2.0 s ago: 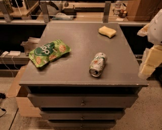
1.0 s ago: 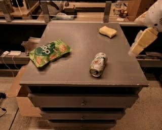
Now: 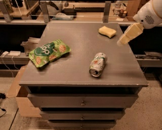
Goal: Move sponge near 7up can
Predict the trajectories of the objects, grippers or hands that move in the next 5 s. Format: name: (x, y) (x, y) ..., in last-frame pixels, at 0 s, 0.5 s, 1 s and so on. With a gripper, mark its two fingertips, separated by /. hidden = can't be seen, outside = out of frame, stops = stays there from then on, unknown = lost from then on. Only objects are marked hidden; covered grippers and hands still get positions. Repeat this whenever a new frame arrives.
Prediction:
yellow sponge: (107, 32) (107, 32) (107, 32) (107, 32) (107, 32) (107, 32) (107, 32) (107, 32) (104, 32) (105, 30) (106, 32)
robot gripper: (119, 44)/(133, 18) (113, 40)/(130, 20) (108, 36)/(120, 22) (106, 36)/(119, 23) (105, 36)/(118, 23) (103, 36)/(116, 24) (100, 37)/(113, 25) (100, 37)/(110, 27) (103, 36)/(107, 30) (105, 35)/(110, 29) (108, 36)/(112, 30)

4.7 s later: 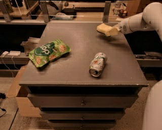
yellow sponge: (105, 30) (107, 32) (108, 35) (113, 39) (124, 45) (132, 50) (133, 56) (129, 61) (124, 64) (121, 65) (120, 66)
robot gripper: (106, 34)/(111, 28) (108, 37)/(113, 30) (111, 39)/(115, 32) (115, 43)/(120, 36) (127, 50)/(131, 42) (136, 57)/(140, 47) (137, 63)/(140, 53) (133, 68)/(136, 57) (127, 69)/(130, 59) (125, 71)/(127, 60) (124, 72)/(126, 61)

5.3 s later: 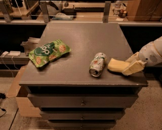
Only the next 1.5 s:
robot gripper: (123, 73)/(125, 62) (122, 75)/(126, 59) (124, 75)/(127, 53) (125, 75)/(128, 50)

